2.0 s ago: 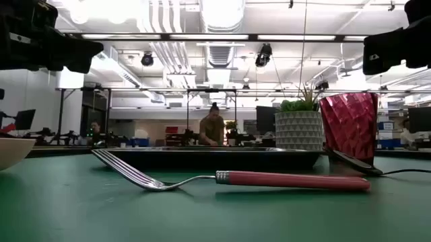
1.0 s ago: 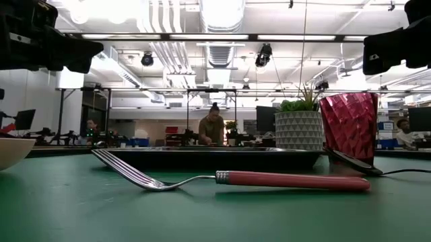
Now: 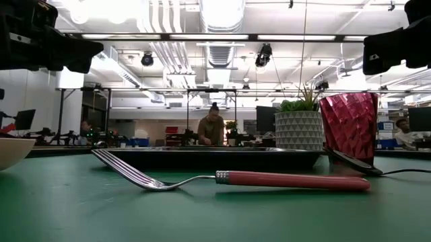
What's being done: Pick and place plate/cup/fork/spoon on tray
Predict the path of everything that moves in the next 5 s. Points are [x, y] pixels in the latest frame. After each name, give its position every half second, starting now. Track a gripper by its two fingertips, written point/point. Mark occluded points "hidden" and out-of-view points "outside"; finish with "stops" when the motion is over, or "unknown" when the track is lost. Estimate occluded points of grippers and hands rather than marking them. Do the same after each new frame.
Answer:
robot's left gripper: [101, 53]/[101, 53] [101, 53]/[101, 53] [101, 53]/[101, 53] [100, 23]/[100, 23] outside [150, 1]/[150, 1] [103, 59]/[103, 59] [14, 100]/[14, 100] outside outside outside
robot's right gripper: [358, 58]/[358, 58] [358, 58]/[357, 58] [357, 57]/[357, 57] [350, 35]/[350, 35] outside outside outside outside stops

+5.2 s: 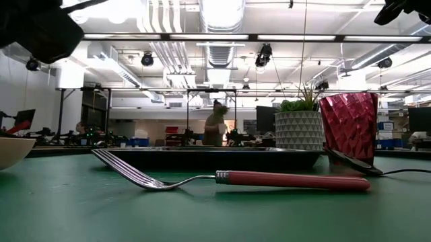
beige plate: [12, 153] [12, 153] [15, 153] [25, 145] [35, 108] [62, 82] [141, 58] [197, 109] [201, 134] [198, 139] [199, 149]
robot's left gripper: outside outside outside outside outside outside [161, 13]/[161, 12] [211, 98]/[211, 98] [207, 124]/[207, 124] [206, 128]/[207, 129] [200, 117]/[200, 120]

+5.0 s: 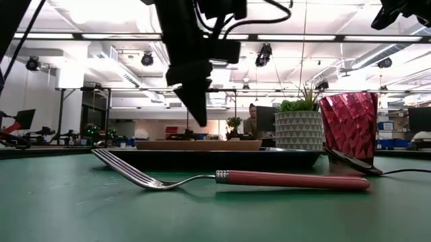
red faceted cup: [349, 129] [349, 129] [349, 129] [349, 129] [349, 129] [349, 129] [349, 129] [349, 129] [349, 129] [345, 121] [305, 90]
robot's left gripper: [200, 117]/[200, 120] [205, 143]/[205, 143] [206, 131]/[206, 131] [204, 65]/[204, 65] [181, 40]/[181, 40] [161, 40]/[161, 40] [155, 22]/[155, 22] [153, 17]/[153, 17] [152, 21]/[152, 21] [152, 23]/[152, 23] [152, 25]/[152, 25]
robot's right gripper: outside outside [349, 3]/[349, 3] [336, 7]/[336, 7] [308, 20]/[308, 20] [354, 60]/[354, 60] [318, 81]/[318, 81] [307, 94]/[305, 96] [309, 108]/[304, 110] [312, 118]/[311, 118] [295, 75]/[295, 75]

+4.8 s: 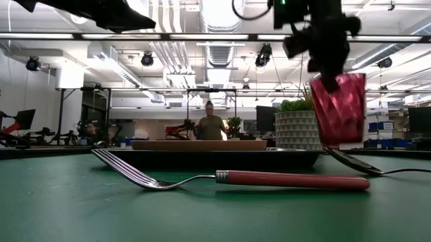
red faceted cup: [339, 109] [258, 78] [211, 108] [213, 127] [214, 134] [215, 134] [215, 134] [204, 134] [188, 134] [177, 134] [174, 134]
robot's left gripper: [152, 23]/[152, 23] [151, 22]/[151, 22] [145, 15]/[145, 15] [147, 20]/[147, 20] stops
robot's right gripper: [312, 100]/[312, 100] [253, 67]/[253, 67] [214, 98]/[214, 98] [216, 114]/[216, 114] [214, 115]/[216, 116] [223, 95]/[228, 97] [237, 122]/[237, 122] [216, 127]/[216, 127] [193, 122]/[193, 122] [189, 123]/[189, 123] [193, 113]/[193, 113]

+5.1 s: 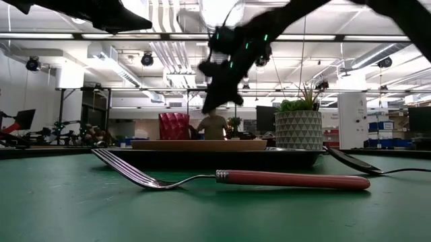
metal spoon: [383, 167] [383, 167] [383, 167] [383, 167] [383, 167] [383, 167] [383, 167] [383, 167] [358, 134] [328, 92] [298, 51]
robot's left gripper: [149, 23]/[149, 23] [156, 45]/[156, 45] [165, 72]/[165, 72] [169, 70]/[169, 70] [169, 60]/[169, 60] [169, 48]/[169, 48] [168, 45]/[168, 45] [168, 46]/[168, 46] [168, 46]/[168, 46] [169, 45]/[169, 45] [168, 40]/[168, 40]
robot's right gripper: [195, 104]/[195, 104] [208, 58]/[208, 58] [226, 28]/[226, 28] [231, 21]/[231, 21] [248, 12]/[243, 27] [336, 60]/[338, 86] [391, 116]/[390, 126] [384, 179]/[381, 177] [379, 182]/[379, 182] [342, 80]/[342, 80] [271, 51]/[271, 51]

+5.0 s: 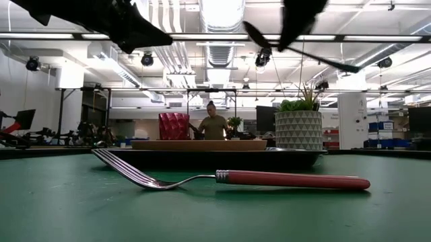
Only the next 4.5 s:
metal spoon: [298, 51] [258, 90] [225, 120] hidden hidden hidden hidden hidden hidden hidden
robot's left gripper: [168, 40]/[168, 40] [165, 34]/[165, 34] [164, 34]/[164, 34] [164, 35]/[164, 35] [164, 35]/[164, 35] [164, 35]/[164, 35] [152, 41]/[152, 41] [142, 49]/[142, 49] [146, 50]/[146, 49] [147, 49]/[147, 49]
robot's right gripper: [271, 51]/[271, 51] [224, 76]/[224, 76] [211, 120]/[211, 120] [210, 140]/[210, 140] [208, 143]/[208, 143] [211, 142]/[211, 140] [209, 101]/[210, 101] [203, 59]/[203, 61] [234, 43]/[229, 51] [238, 44]/[229, 54]

